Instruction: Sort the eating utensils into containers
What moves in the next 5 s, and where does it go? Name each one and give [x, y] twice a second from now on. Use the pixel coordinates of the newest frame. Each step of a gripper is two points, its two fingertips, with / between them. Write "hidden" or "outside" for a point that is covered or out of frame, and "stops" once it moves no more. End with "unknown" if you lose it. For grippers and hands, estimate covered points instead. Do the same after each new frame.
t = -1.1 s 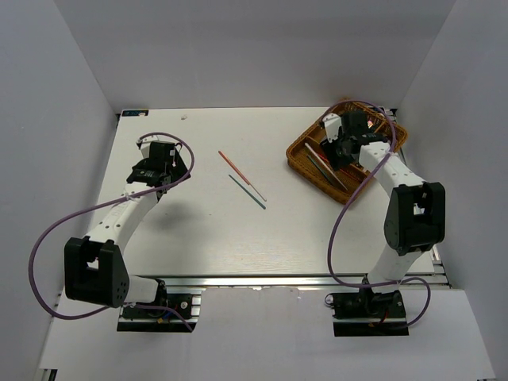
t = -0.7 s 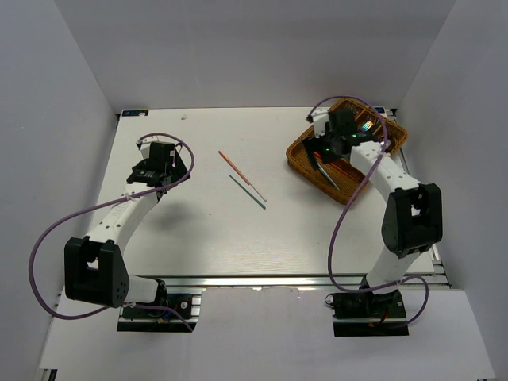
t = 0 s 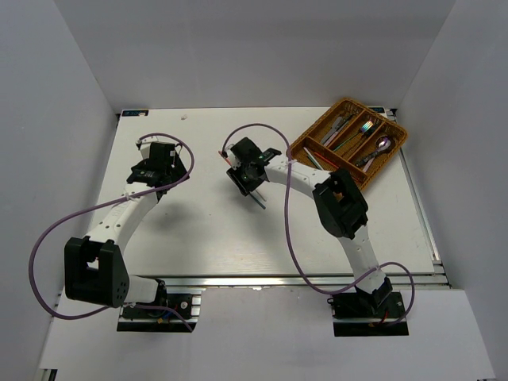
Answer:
green chopstick: [247, 192] [243, 196] [237, 201] [275, 168] [330, 159] [328, 169] [328, 169] [328, 169] hidden [328, 169] [328, 169]
white chopstick: [250, 184] [250, 184] [250, 184] [250, 184] [250, 184] [250, 184] [250, 184] [250, 184] [255, 175] [290, 158] [325, 160]
robot's right gripper: [243, 194]/[249, 188] [246, 195]/[250, 191] [242, 201]/[242, 201] [297, 158]/[297, 158] [329, 163]/[338, 156] [277, 159]/[293, 149] [247, 194]/[258, 186] [256, 191]/[259, 189] [264, 188]/[264, 188] [306, 157]/[306, 157] [348, 168]/[349, 166]

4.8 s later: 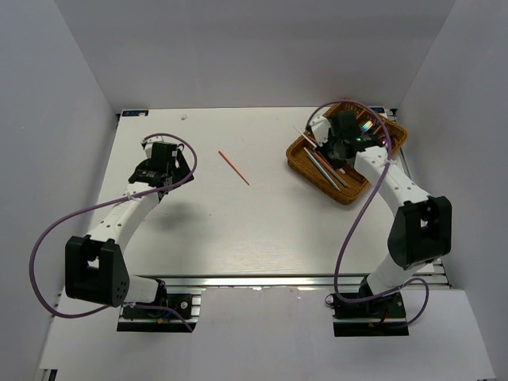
white chopstick: [319, 149] [330, 170] stops
orange chopstick: [234, 168] [234, 168] [234, 168] [234, 168] [234, 168] [237, 172] [283, 160] [330, 154] [334, 167] stops
robot's left gripper: [161, 187]/[185, 176] [162, 186]/[186, 176] [159, 187]/[183, 176] [157, 187]/[181, 176] [157, 187]/[181, 176] [156, 186]/[181, 175] [156, 185]/[180, 174] [157, 185]/[182, 174] [156, 185]/[181, 174] [140, 180]/[165, 165] [132, 184]/[159, 170]
robot's right gripper: [333, 162]/[333, 162] [334, 173]/[351, 157] [255, 154]/[273, 139] [224, 170]/[239, 158] [227, 165]/[235, 159] [231, 167]/[231, 167] [268, 134]/[268, 134] [325, 160]/[325, 160] [323, 153]/[344, 144] [344, 160]/[371, 160] [351, 187]/[379, 188]

